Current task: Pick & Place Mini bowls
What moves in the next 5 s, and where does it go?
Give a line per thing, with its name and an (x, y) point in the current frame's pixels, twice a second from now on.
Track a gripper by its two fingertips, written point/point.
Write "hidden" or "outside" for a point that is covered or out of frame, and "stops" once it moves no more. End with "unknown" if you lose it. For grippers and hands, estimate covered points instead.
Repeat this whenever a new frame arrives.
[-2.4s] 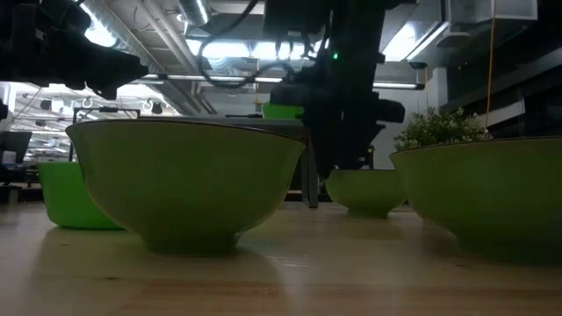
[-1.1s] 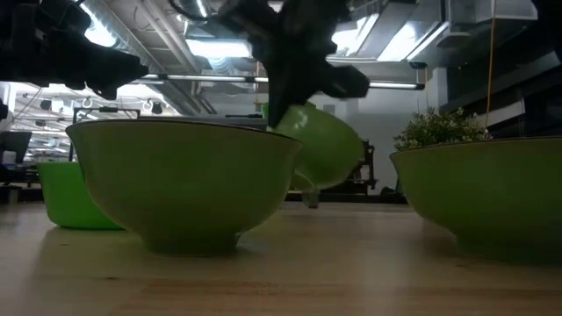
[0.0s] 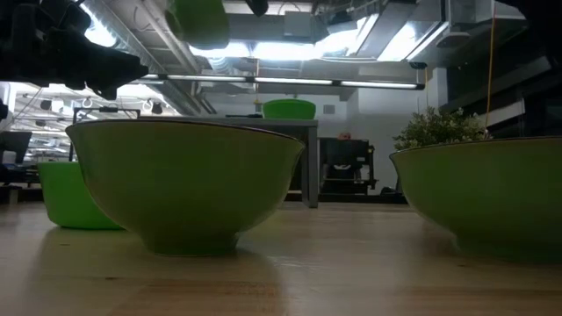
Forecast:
olive green ceramic bowl: (198, 13) (225, 38) (229, 71) (221, 104) (214, 106) stops
robot's right gripper: outside (218, 24)/(219, 25) (222, 64)/(222, 64) (216, 102)/(217, 102) (215, 102)/(216, 101) (206, 89)/(210, 88) (205, 50)/(210, 56) (213, 42)/(219, 56) (242, 29)/(253, 46) (267, 0)/(292, 27) outside/(310, 14)

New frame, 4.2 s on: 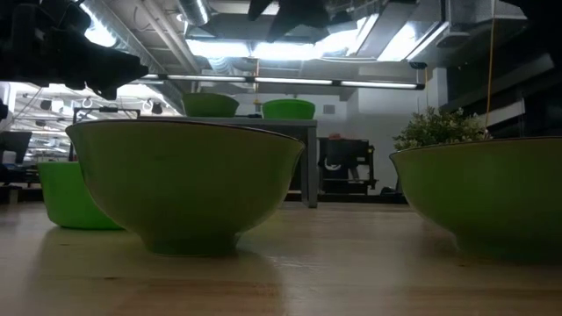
olive green ceramic bowl: (516, 198) (516, 198) (516, 198) (516, 198) (516, 198) (516, 198) (516, 198) (505, 194) (450, 172) (365, 122) (260, 31)
robot's right gripper: (252, 19)/(268, 40) outside/(300, 20) outside outside (458, 14)/(435, 56) outside/(539, 129) outside outside (519, 160)/(514, 161) (383, 71)/(381, 72) outside

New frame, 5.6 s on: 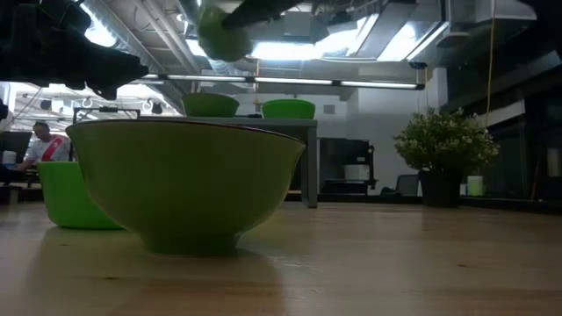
olive green ceramic bowl: (223, 33) (220, 74) (217, 90) (217, 92) (216, 95) stops
robot's right gripper: (222, 27)/(222, 27) (219, 69)/(219, 69) (218, 87)/(218, 87) (217, 88)/(217, 88) (219, 89)/(219, 88) (217, 84)/(218, 82) (215, 66)/(216, 65) (221, 71)/(220, 71) (231, 74)/(228, 76) (238, 111)/(237, 111) (253, 173)/(253, 164)

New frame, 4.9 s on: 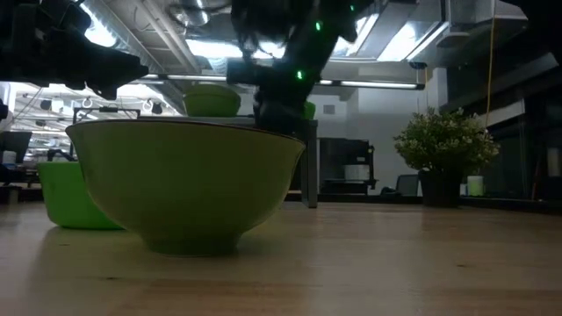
bright green plastic bowl: hidden hidden hidden (258, 187) (258, 55) (272, 57) (285, 60) (285, 70) (285, 84) (289, 88) (289, 91)
robot's right gripper: (251, 165)/(251, 157) (250, 185)/(250, 176) (251, 190)/(251, 187) (261, 176)/(260, 176) (271, 31)/(270, 31) outside (279, 39)/(279, 39) (273, 59)/(273, 59) (271, 84)/(272, 84) (282, 84)/(282, 84) (285, 87)/(285, 87)

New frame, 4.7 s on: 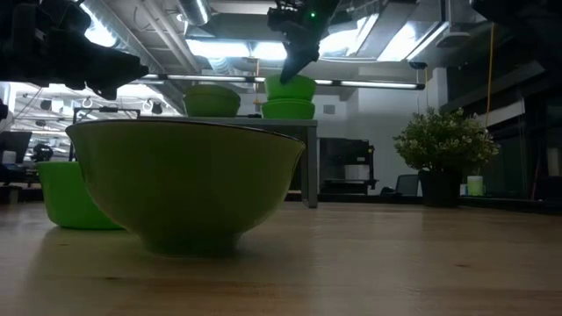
bright green plastic bowl: (290, 88) (289, 93) (289, 97) (289, 97) (289, 98) (289, 101) stops
robot's right gripper: (282, 84)/(283, 84) (283, 92)/(283, 92) (279, 92)/(281, 93) (274, 72)/(276, 74) (276, 29)/(279, 37) outside outside outside outside outside outside

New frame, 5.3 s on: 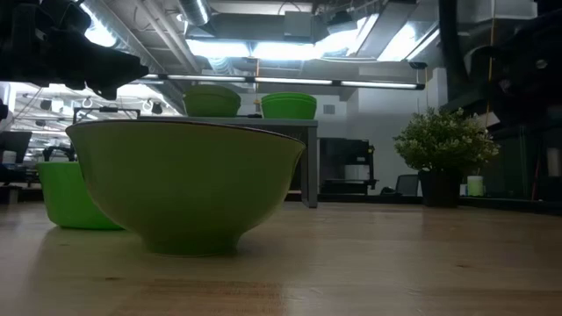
bright green plastic bowl: hidden (547, 186) (465, 116) (366, 51) (335, 29) (315, 14) (310, 17) (299, 32) (288, 52) (286, 69) (288, 81)
robot's right gripper: outside outside (437, 102)/(438, 102) (338, 33)/(338, 34) (303, 8)/(303, 9) (303, 13)/(304, 14) (301, 23)/(302, 24) (285, 38)/(286, 38) (279, 61)/(279, 61) (286, 77)/(286, 77) (291, 89)/(290, 88)

